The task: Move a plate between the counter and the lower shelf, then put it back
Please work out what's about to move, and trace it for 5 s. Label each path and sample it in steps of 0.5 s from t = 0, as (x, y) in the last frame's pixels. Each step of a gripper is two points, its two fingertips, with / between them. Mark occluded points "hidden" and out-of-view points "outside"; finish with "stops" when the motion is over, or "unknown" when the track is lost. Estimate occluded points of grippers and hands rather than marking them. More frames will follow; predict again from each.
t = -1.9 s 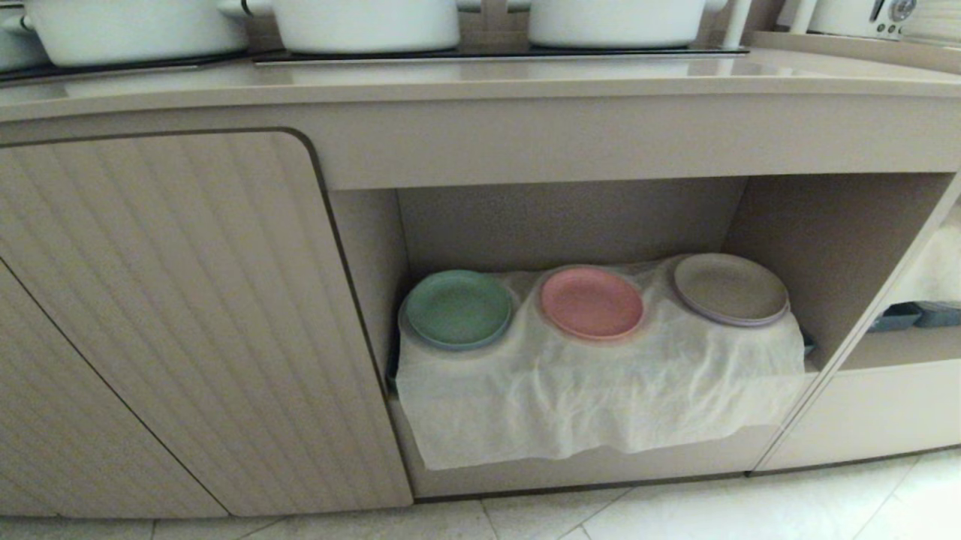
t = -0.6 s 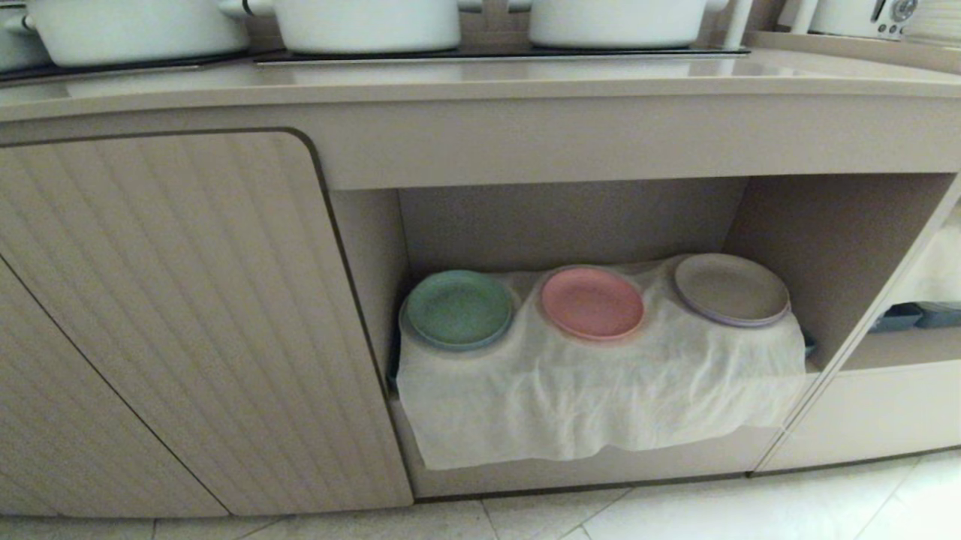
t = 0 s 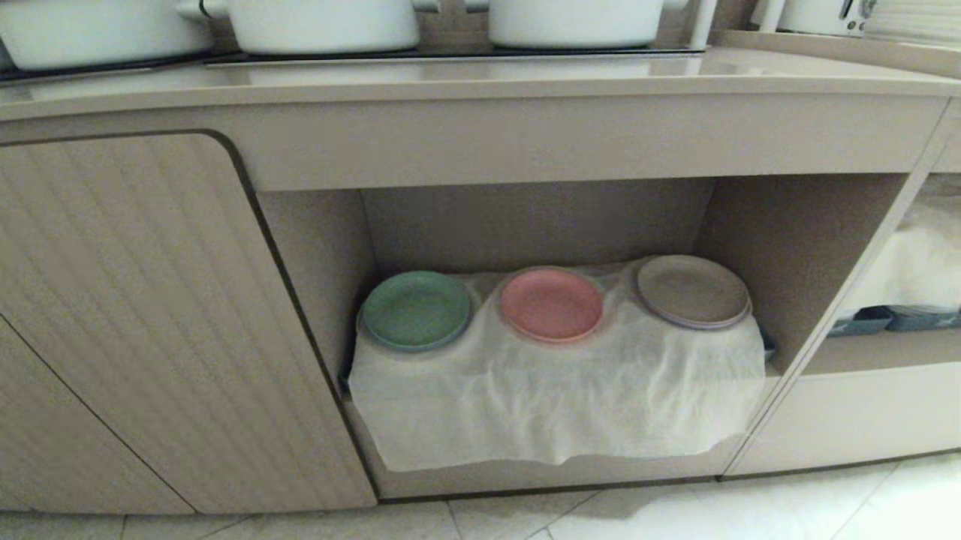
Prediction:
pink plate: (551, 305) (501, 305) (450, 305) (414, 305) stops
robot's left gripper: outside outside outside outside outside outside outside outside outside outside (74, 515)/(78, 516)

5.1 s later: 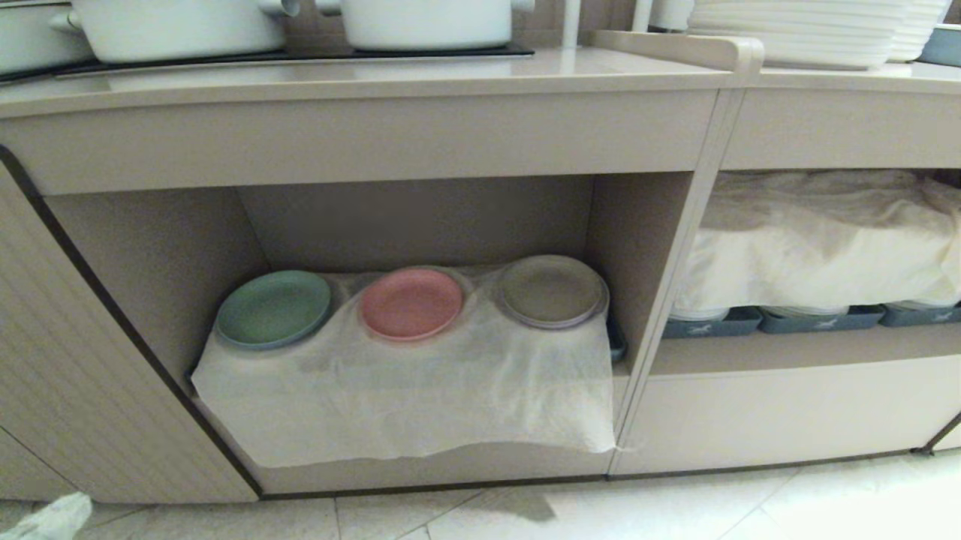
robot's left gripper: (84, 502)/(88, 503) (199, 449)/(201, 450) (293, 407)/(295, 407) (354, 382)/(356, 382) (387, 362)/(389, 362) (396, 344)/(398, 343) (385, 339)/(387, 338) (378, 335)/(379, 334) (371, 338)/(372, 337) (367, 342)/(387, 330) (360, 337)/(400, 314)

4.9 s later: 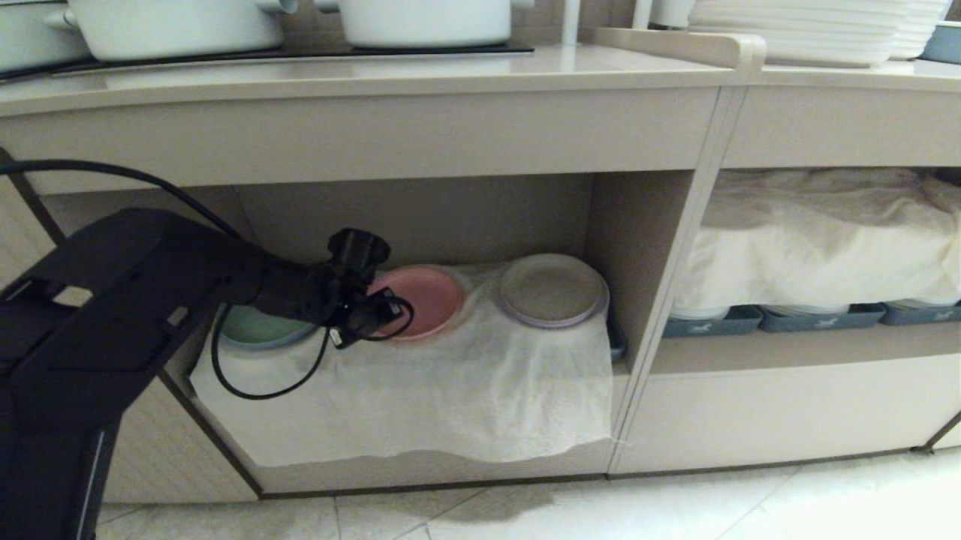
pink plate: (411, 305) (411, 305) (414, 306) (420, 308) (427, 310) (434, 312) (429, 317) (425, 322) (419, 329) (412, 340) (401, 356)
robot's left gripper: (361, 336)/(399, 314) (358, 345)/(403, 317) (358, 348)/(404, 319) (358, 349)/(406, 319) (373, 335)/(396, 320) (384, 328)/(385, 327) (381, 332)/(382, 331) (373, 340)/(375, 339) (366, 347)/(367, 346) (356, 358)/(357, 357) (342, 369)/(343, 368)

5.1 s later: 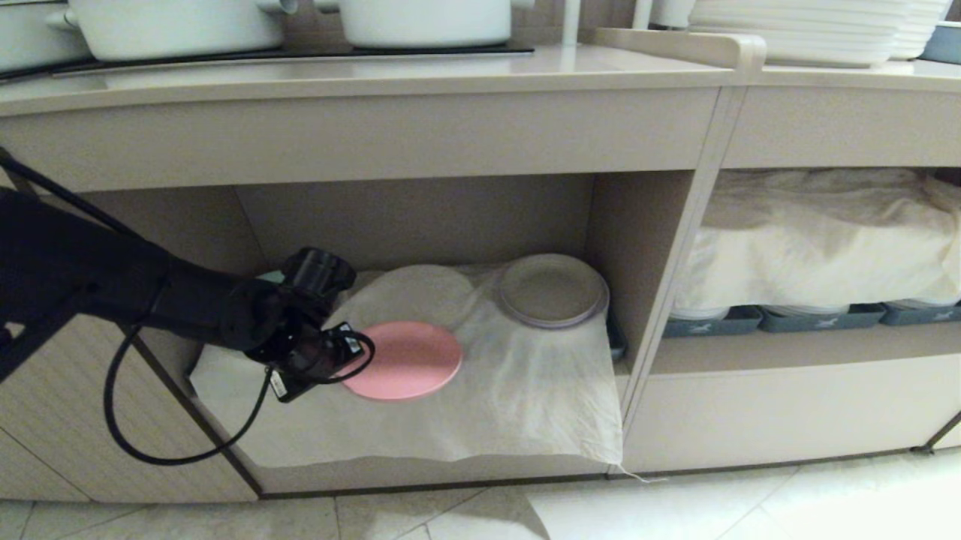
pink plate: (398, 360) (387, 395) (361, 437) (336, 473) (320, 500) (305, 525) (301, 530) (297, 534) stops
robot's left gripper: (336, 374)/(338, 373) (318, 403)/(320, 402) (276, 444)/(279, 442) (241, 492)/(243, 491) (211, 538)/(214, 537) outside outside outside outside stops

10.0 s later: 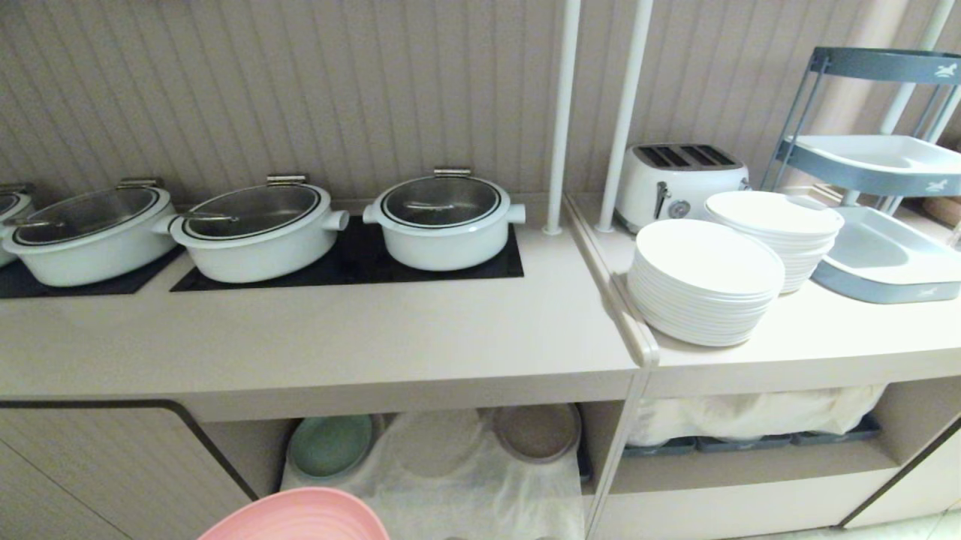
pink plate: (291, 538) (286, 537) (281, 536) (274, 536) (264, 538) (260, 538) stops

